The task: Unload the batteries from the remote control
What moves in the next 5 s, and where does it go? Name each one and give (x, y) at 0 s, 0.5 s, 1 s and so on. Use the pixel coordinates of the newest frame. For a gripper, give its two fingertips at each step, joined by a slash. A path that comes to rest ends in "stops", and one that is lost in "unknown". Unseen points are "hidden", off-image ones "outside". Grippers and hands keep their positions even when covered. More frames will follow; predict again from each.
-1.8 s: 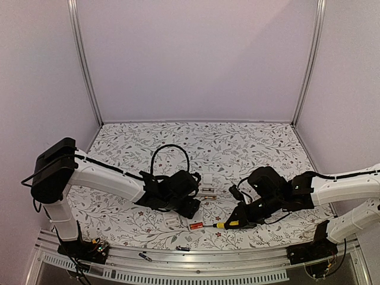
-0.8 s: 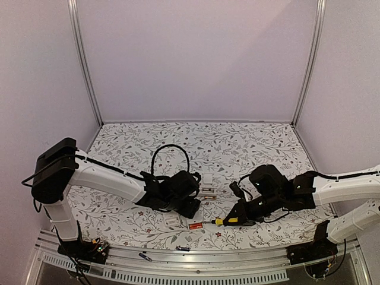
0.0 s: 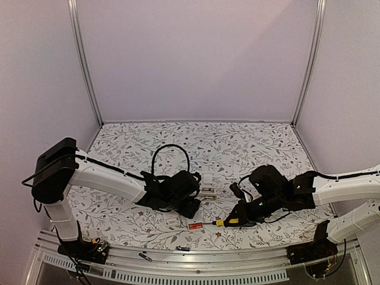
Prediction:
red battery: (195, 224) (195, 224) (195, 224) (195, 224) (194, 224) (190, 225) (186, 225) stops
red battery: (196, 227) (196, 227) (196, 227) (195, 227) (194, 227) (189, 227) (184, 227) stops
yellow-handled screwdriver: (224, 223) (224, 224) (224, 224) (223, 224) (223, 223) (225, 222) (226, 221) (220, 221) (214, 221) (208, 221) (205, 221)
robot's left gripper: (183, 201)/(198, 210) (183, 201)/(198, 210) (183, 201)/(198, 210) (184, 202)/(198, 210) (184, 202)/(198, 210) (184, 203)/(199, 211) (194, 207)/(206, 220) (189, 194)/(201, 204) (173, 216)/(181, 217) (176, 227)/(181, 227) (176, 231)/(179, 231)
robot's right gripper: (225, 224)/(228, 225) (224, 225)/(227, 225) (225, 226)/(228, 226) (220, 224)/(223, 225) (224, 225)/(227, 225) (225, 226)/(227, 226) (228, 222)/(231, 222) (224, 212)/(227, 212) (213, 218)/(216, 217) (210, 221)/(213, 220) (208, 221)/(211, 220)

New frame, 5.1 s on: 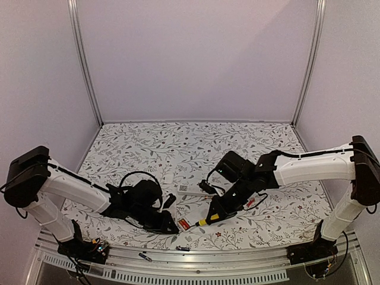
white remote control: (197, 217) (197, 217) (196, 216) (193, 213) (189, 211) (189, 211) (189, 211) (190, 211) (197, 213) (205, 215) (207, 215)
red battery: (185, 223) (185, 223) (184, 222) (182, 219) (179, 215) hidden hidden (177, 218) (179, 219) (180, 219) hidden
red battery: (183, 224) (183, 224) (182, 223) (183, 221) (184, 220) (184, 220) (184, 220) (184, 220) (191, 222) (199, 225) (204, 226)
yellow-handled screwdriver: (205, 221) (206, 222) (207, 224) (205, 221) (203, 216) (210, 209) (220, 202) (225, 201) (229, 201) (236, 203) (236, 208)
robot's left gripper: (176, 232)/(178, 232) (180, 231)/(181, 231) (181, 232)/(182, 232) (182, 231)/(183, 231) (183, 229)/(184, 229) (168, 214)/(178, 214) (178, 203)/(194, 207) (180, 210)/(196, 213) (187, 213)/(202, 217) (200, 215)/(215, 218) (194, 219)/(210, 223)
robot's right gripper: (208, 222)/(211, 221) (207, 224)/(210, 223) (208, 226)/(210, 226) (208, 226)/(209, 226) (204, 218)/(205, 219) (210, 212)/(212, 212) (223, 204)/(226, 204) (227, 204)/(230, 204) (230, 205)/(233, 205) (237, 202)/(240, 202) (240, 212)/(243, 212)

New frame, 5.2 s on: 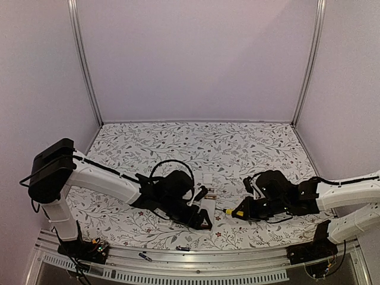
white remote control: (207, 214) (204, 216) (202, 217) (202, 217) (202, 217) (202, 217) (201, 216) stops
red battery: (205, 226) (211, 224) (214, 223) (214, 223) (214, 223) (213, 222) (212, 222) (212, 221) (212, 222) (202, 225) (179, 234)
yellow-handled screwdriver: (232, 212) (228, 204) (230, 207) (236, 223) (234, 225) (232, 225) (232, 226) (233, 224) (233, 223) (227, 224) (221, 220)
robot's left gripper: (196, 223)/(211, 227) (200, 221)/(215, 226) (187, 205)/(201, 210) (182, 205)/(196, 210) (183, 207)/(194, 212) (185, 208)/(194, 212) (186, 207)/(194, 211) (186, 207)/(194, 210) (186, 207)/(194, 210) (185, 204)/(193, 207) (185, 204)/(193, 207)
robot's right gripper: (233, 215)/(236, 215) (221, 208)/(224, 209) (232, 214)/(235, 215) (237, 226)/(240, 227) (236, 227)/(239, 228) (233, 226)/(236, 227) (232, 228)/(235, 229) (234, 225)/(237, 227) (234, 224)/(237, 225) (229, 228)/(231, 229) (222, 226)/(224, 226)

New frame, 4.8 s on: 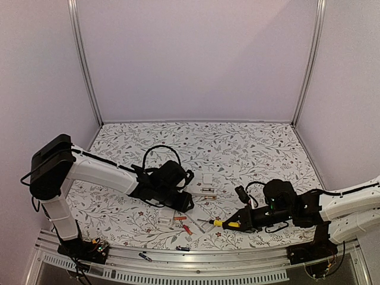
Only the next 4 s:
red battery: (187, 230) (164, 242) stops
yellow-handled screwdriver: (221, 223) (222, 214) (228, 200) (224, 210) (222, 220) stops
robot's left gripper: (185, 204)/(193, 207) (184, 202)/(195, 206) (169, 153)/(185, 154) (143, 160)/(158, 158) (141, 161)/(157, 158) (133, 155)/(150, 151) (79, 146)/(96, 137) (79, 148)/(98, 144) (84, 145)/(105, 143)
robot's right gripper: (223, 226)/(225, 227) (224, 217)/(226, 217) (230, 203)/(232, 203) (228, 207)/(231, 208) (226, 207)/(235, 208) (231, 171)/(249, 174) (296, 138)/(311, 148) (307, 147)/(324, 156) (304, 143)/(322, 148)

